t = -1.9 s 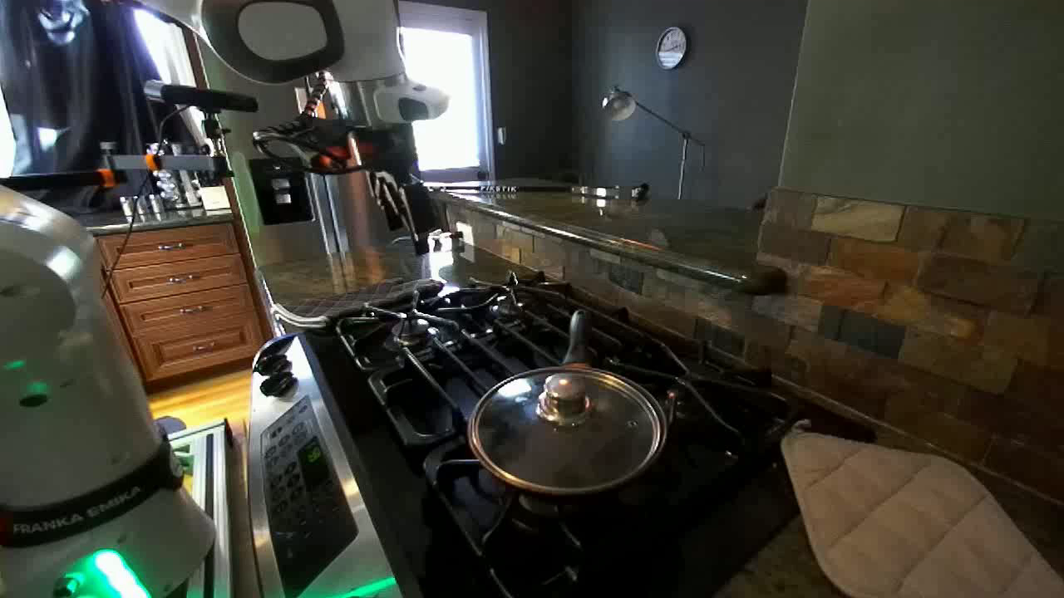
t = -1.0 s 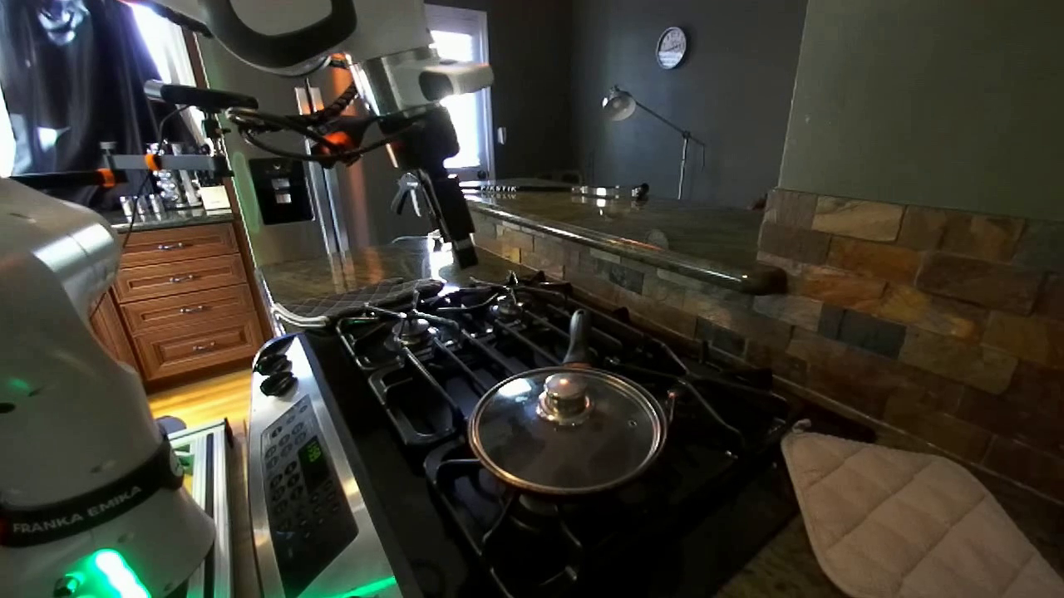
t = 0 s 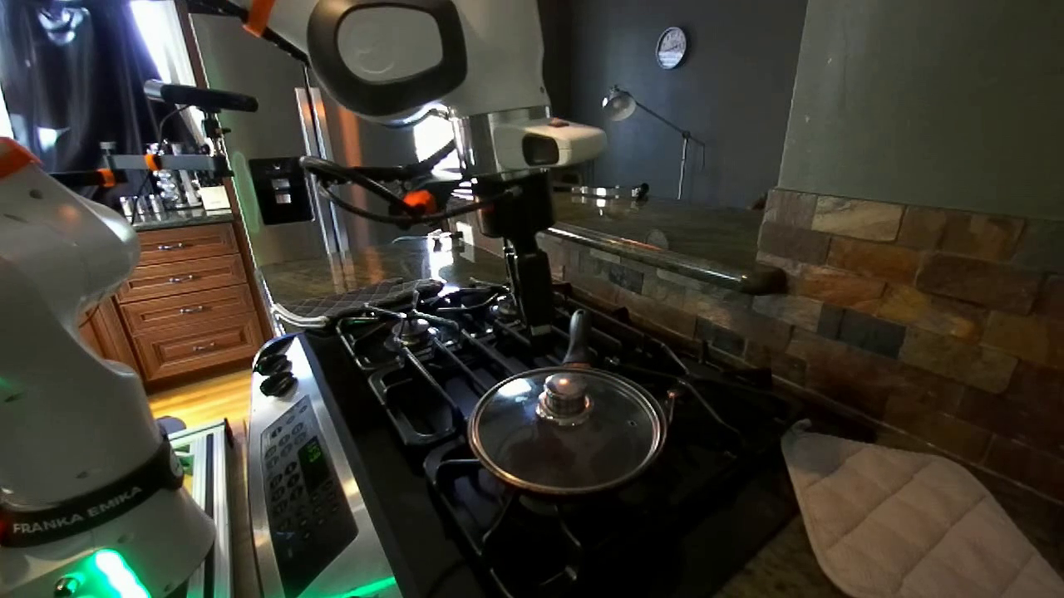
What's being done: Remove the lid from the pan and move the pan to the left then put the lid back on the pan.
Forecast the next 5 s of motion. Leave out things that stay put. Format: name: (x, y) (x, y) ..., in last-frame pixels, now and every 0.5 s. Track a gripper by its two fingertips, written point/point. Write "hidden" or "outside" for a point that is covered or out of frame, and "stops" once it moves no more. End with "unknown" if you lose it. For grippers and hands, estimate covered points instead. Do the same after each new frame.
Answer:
glass lid with metal knob: (567, 427) (567, 427) (567, 427) (567, 426) (566, 422) (565, 420) (564, 420) (564, 420) (564, 416) (565, 409) (564, 355)
gripper: (544, 353)/(529, 320) (547, 387)/(535, 347) (563, 401)/(550, 358) (580, 401)/(565, 361) (585, 402)/(576, 380) (590, 405)/(572, 364) (579, 401)/(568, 376) (575, 403)/(560, 364) (572, 401)/(564, 380) (574, 394)/(566, 373) (573, 338)/(564, 323)

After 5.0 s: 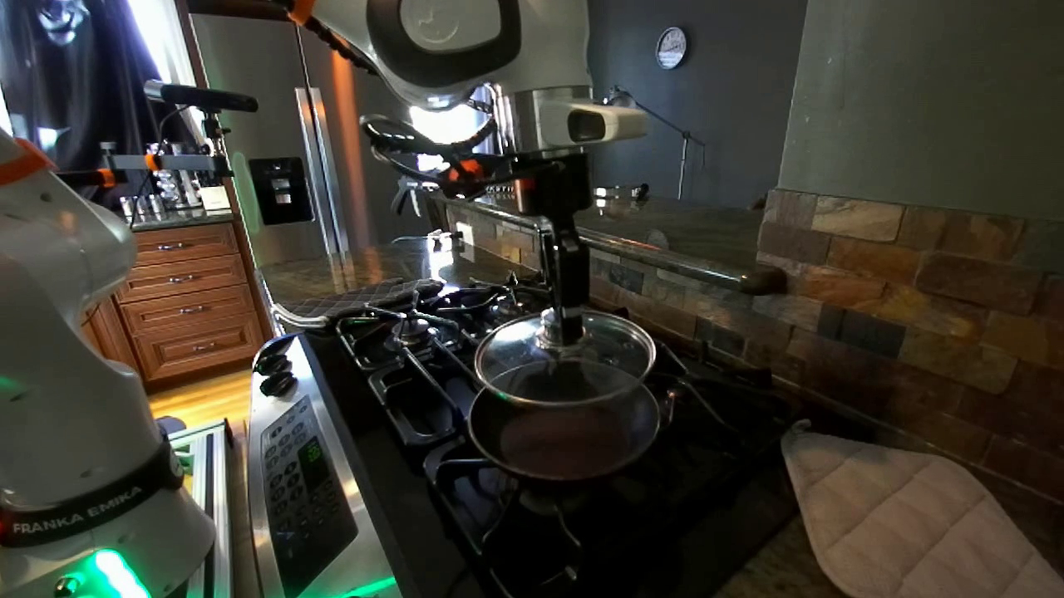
glass lid with metal knob: (564, 355) (546, 292) (525, 266) (518, 261) (525, 270) (531, 280) (538, 293) (543, 301) (546, 307) stops
gripper: (573, 338)/(564, 323) (556, 271)/(544, 263) (534, 240)/(521, 236) (527, 245)/(513, 241) (535, 255)/(520, 251) (543, 266)/(527, 262) (550, 278)/(534, 273) (553, 285)/(537, 280) (558, 296)/(542, 291) (559, 300)/(543, 295) (569, 291)/(540, 282)

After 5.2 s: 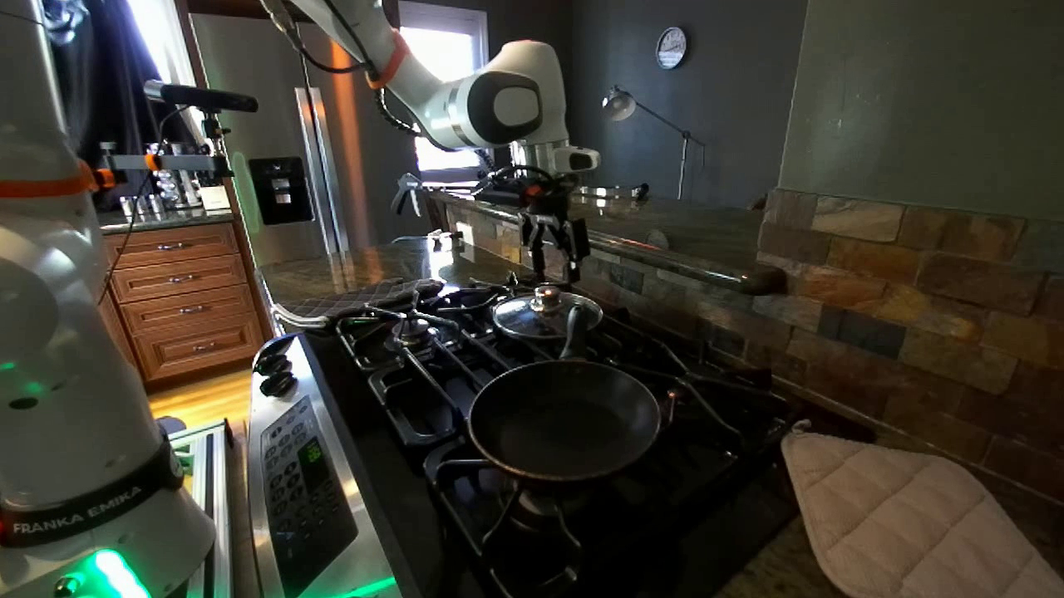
black frying pan: (565, 417) (565, 417) (565, 417) (565, 417) (565, 417) (564, 417) (546, 415) (529, 411) (506, 403) (484, 383) (463, 363)
gripper: (575, 281)/(542, 272) (571, 283)/(524, 274) (572, 305)/(517, 295) (584, 317)/(530, 308) (594, 335)/(540, 324) (603, 343)/(563, 335) (602, 350)/(582, 348) (607, 353)/(588, 350) (608, 356)/(592, 351) (589, 362)/(579, 354) (582, 352)/(577, 344)

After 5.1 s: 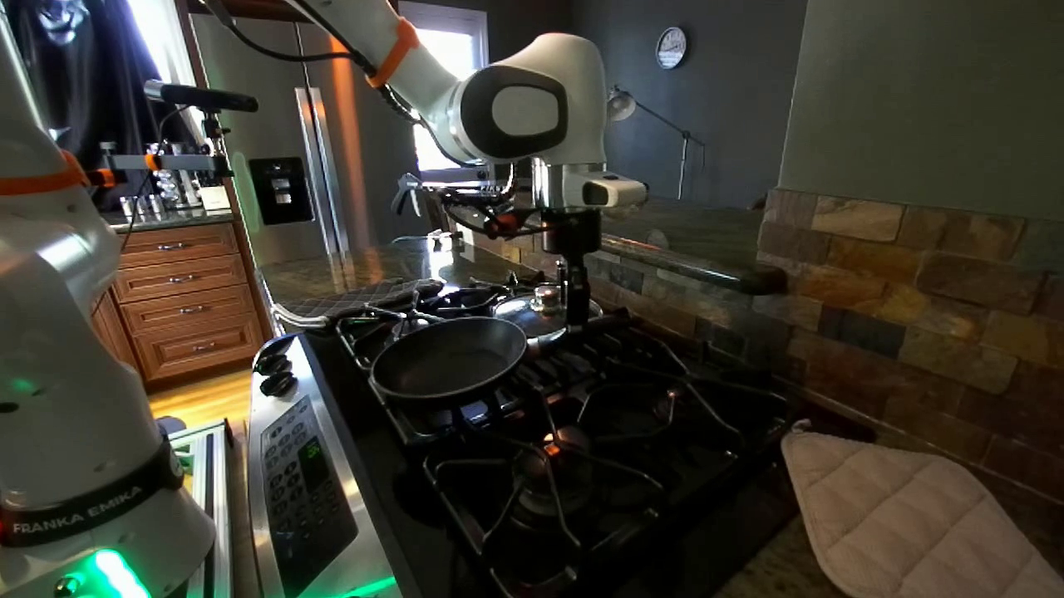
black frying pan: (457, 357) (436, 341) (424, 334) (422, 332) (424, 334) (419, 330) (419, 321) (419, 313) (419, 306) stops
gripper: (576, 348)/(573, 340) (537, 347)/(541, 339) (511, 345)/(520, 338) (510, 345)/(519, 338) (511, 348)/(520, 341) (502, 348)/(512, 341) (495, 340)/(505, 334) (486, 330)/(496, 325) (480, 327)/(491, 322) (473, 322)/(484, 318) (472, 321)/(483, 317)

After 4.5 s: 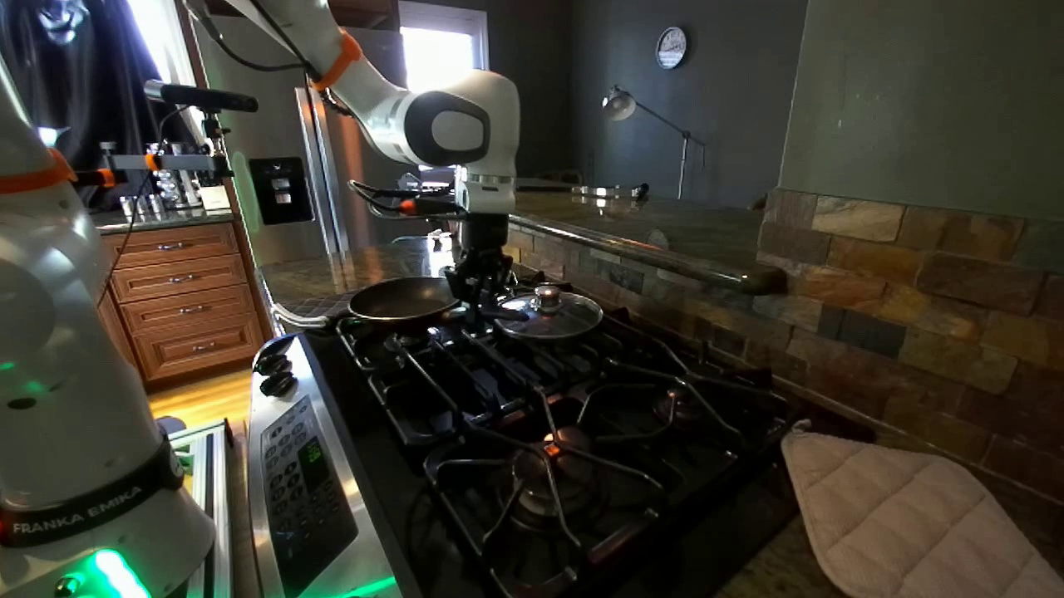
gripper: (474, 322)/(485, 318) (472, 321)/(483, 317) (468, 321)/(484, 315) (461, 315)/(494, 302) (483, 290)/(512, 275) (523, 273)/(529, 259) (551, 277)/(532, 266) (561, 291)/(529, 283) (562, 298)/(528, 289) (559, 302)/(529, 293) (558, 302)/(538, 295)

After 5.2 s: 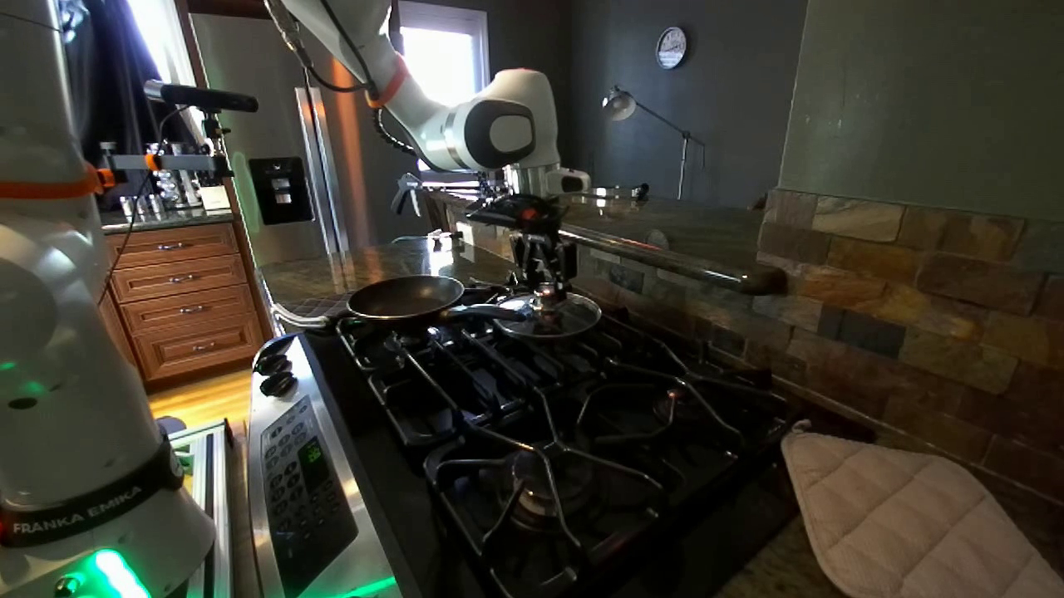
glass lid with metal knob: (547, 312) (546, 311) (547, 311) (554, 299) (557, 274) (537, 257) (495, 259) (457, 264) (432, 268) (415, 273) (408, 279)
gripper: (561, 300)/(536, 292) (558, 298)/(541, 293) (559, 298)/(542, 293) (569, 285)/(551, 280) (569, 258)/(552, 255) (552, 240)/(534, 238) (505, 244)/(488, 243) (470, 247)/(455, 246) (442, 253)/(430, 250) (427, 256)/(417, 252) (421, 262)/(411, 258)

